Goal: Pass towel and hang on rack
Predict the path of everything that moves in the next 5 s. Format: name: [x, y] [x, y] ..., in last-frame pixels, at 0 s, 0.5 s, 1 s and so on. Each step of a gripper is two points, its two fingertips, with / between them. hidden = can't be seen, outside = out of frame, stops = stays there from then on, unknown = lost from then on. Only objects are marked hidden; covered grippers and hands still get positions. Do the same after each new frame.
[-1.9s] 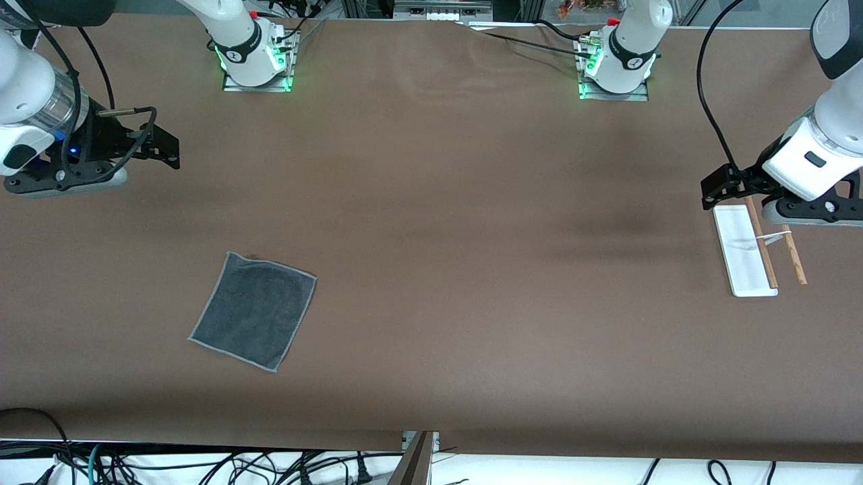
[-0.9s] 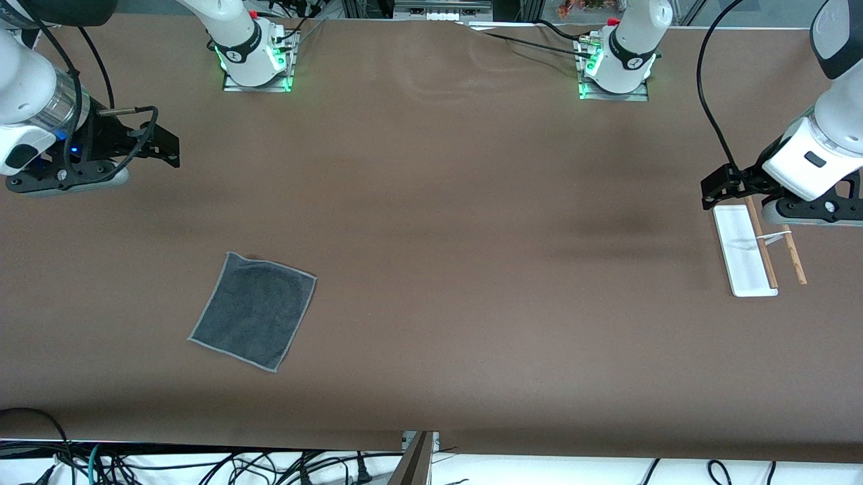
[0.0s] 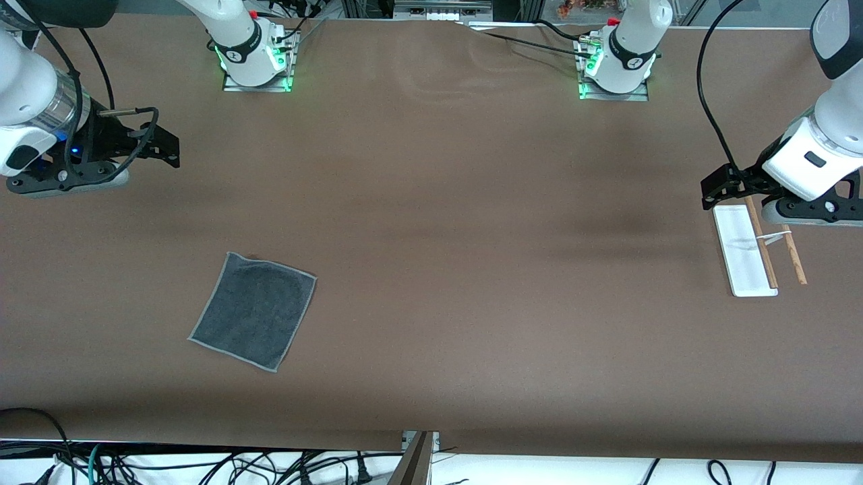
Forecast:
gray and pink towel: [254, 311] [254, 311] [254, 311] [254, 311] [254, 311] [254, 311] [254, 311] [254, 311] [256, 309] [262, 280] [283, 250]
robot's right gripper: [121, 170]/[175, 163] [122, 174]/[176, 166] [153, 225]/[197, 226] [185, 227]/[220, 237] [210, 242]/[240, 255] [215, 246]/[242, 258] [222, 250]/[244, 260] [237, 257]/[241, 259] [238, 259]/[239, 259] [237, 250]/[238, 250] [266, 221]/[267, 221]

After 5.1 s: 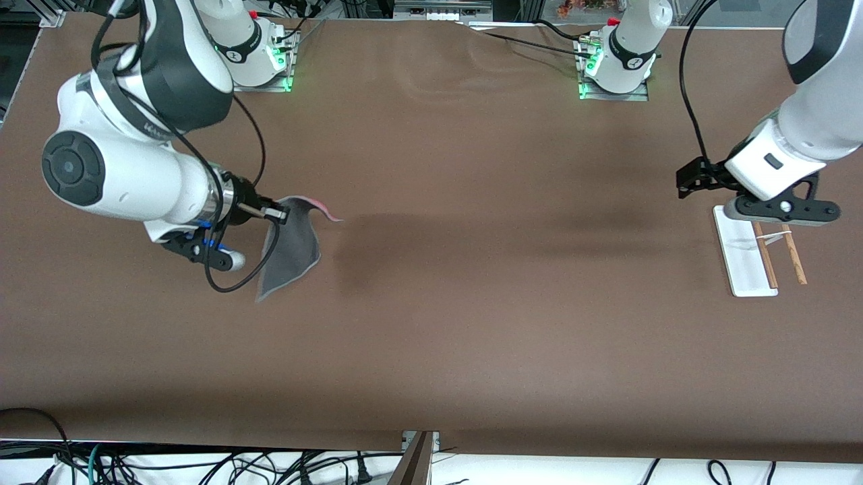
gray and pink towel: [290, 243] [374, 207] [419, 197] [429, 193] [438, 189] [440, 187] [438, 187] [436, 187] [438, 193] [442, 214] [455, 220]
robot's left gripper: [681, 193]/[735, 197] [636, 181]/[681, 194] [558, 155]/[593, 180] [522, 152]/[540, 192] [485, 154]/[485, 200] [482, 163]/[475, 209] [478, 175]/[468, 218] [465, 186]/[461, 199] [464, 193]/[463, 194] [464, 193]/[464, 194] [473, 195]/[473, 196]
robot's right gripper: [284, 210]/[284, 210] [369, 173]/[369, 173] [424, 159]/[424, 160] [444, 153]/[445, 153] [449, 150]/[450, 150] [450, 150]/[451, 150] [450, 150]/[451, 150] [450, 150]/[450, 150] [450, 150]/[450, 150] [444, 146]/[453, 158] [393, 160]/[418, 196]

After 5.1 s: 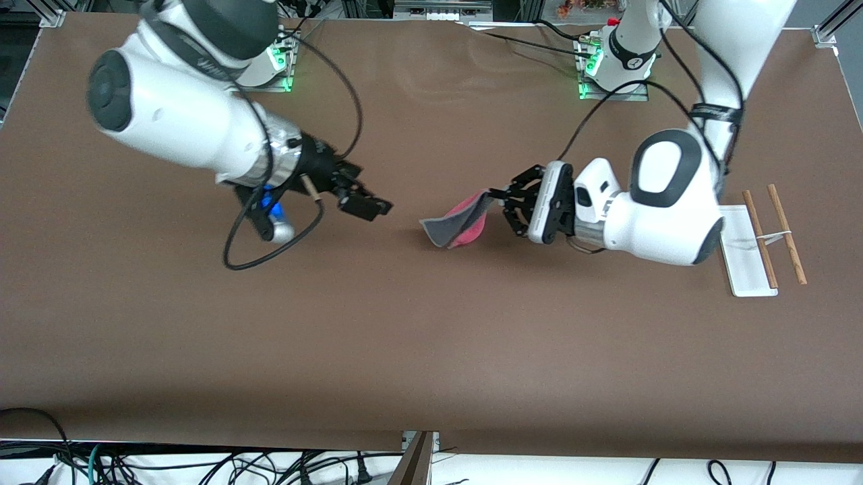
gray and pink towel: [458, 222] [559, 230] [662, 240] [726, 243] [760, 236] [774, 233] [777, 233] [773, 233] [762, 234] stops
robot's left gripper: [490, 192]/[489, 193] [596, 198]/[596, 199] [709, 211]/[709, 212] [790, 215]/[790, 216] [844, 210]/[845, 211] outside outside [847, 226]/[847, 227] [833, 224]/[840, 234] [847, 218]/outside outside
robot's right gripper: [362, 173]/[390, 206] [223, 184]/[267, 193] [121, 165]/[174, 162] [118, 174]/[172, 170] [120, 176]/[174, 172] [125, 182]/[178, 179] [124, 191]/[177, 188] stops

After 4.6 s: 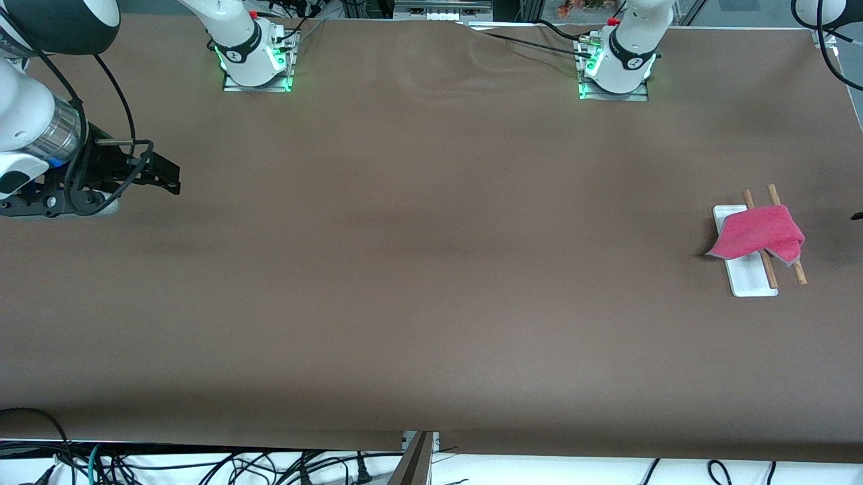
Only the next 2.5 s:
robot's left gripper: [856, 219]/outside outside [782, 219]/[812, 256] [721, 206]/[763, 230] [687, 184]/[740, 190] [699, 186]/[750, 188]

